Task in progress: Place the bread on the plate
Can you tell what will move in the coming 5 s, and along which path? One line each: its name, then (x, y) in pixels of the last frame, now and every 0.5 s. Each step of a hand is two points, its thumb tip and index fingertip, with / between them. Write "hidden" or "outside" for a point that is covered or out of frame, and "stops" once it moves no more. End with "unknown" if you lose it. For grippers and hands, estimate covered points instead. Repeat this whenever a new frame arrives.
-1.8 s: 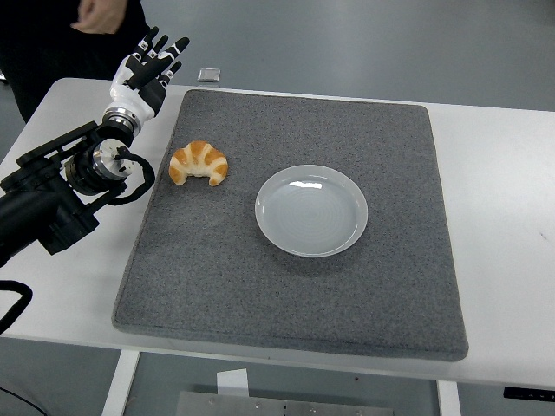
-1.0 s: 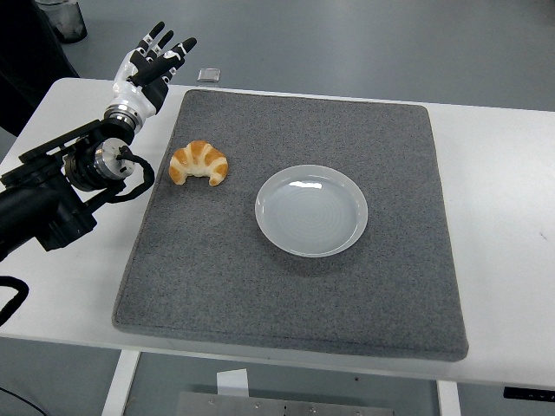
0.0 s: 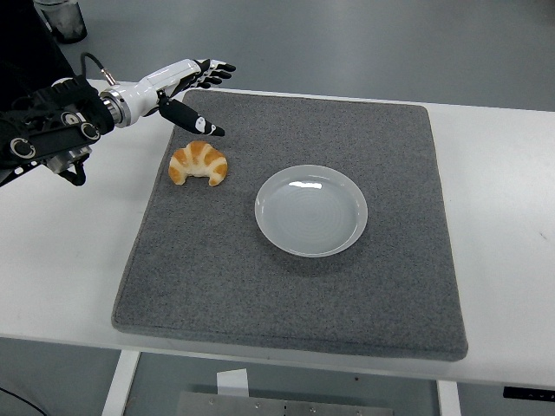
golden croissant: (199, 162) (199, 162) (199, 162) (199, 162) (199, 162) (199, 162) (201, 161) (206, 147) (211, 94) (244, 50) (317, 68)
black and white robot hand: (223, 133)/(234, 68) (194, 167)/(226, 111) (186, 171)/(219, 116) (197, 180)/(227, 127) (204, 182)/(232, 130) (203, 181)/(231, 133) (206, 177)/(228, 146) (211, 161)/(230, 139) (217, 110)/(237, 87) (249, 68)/(273, 42) (322, 87)/(350, 62)

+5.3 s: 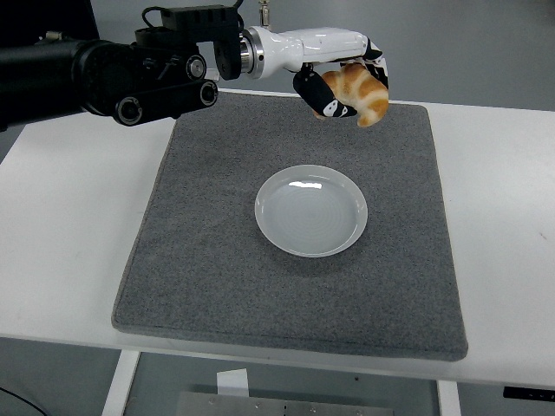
golden croissant: (352, 93) (351, 160) (326, 198) (317, 202) (313, 204) stops
black and white robot hand: (356, 112)/(387, 88) (354, 177)/(384, 159) (328, 213)/(357, 198) (320, 215)/(347, 200) (316, 218)/(343, 203) (314, 221)/(343, 205) (316, 221)/(351, 197) (323, 207)/(373, 154) (345, 140)/(373, 69) (325, 65)/(312, 0) (268, 20)/(227, 0)

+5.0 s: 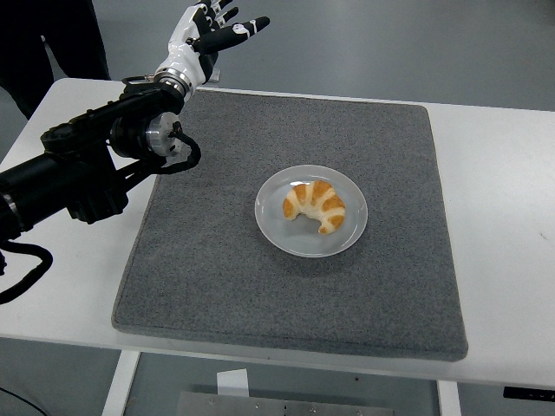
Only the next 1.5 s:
black and white robot hand: (268, 20)/(227, 0) (190, 0)/(150, 0) (176, 2)/(140, 1) (180, 4)/(144, 3)

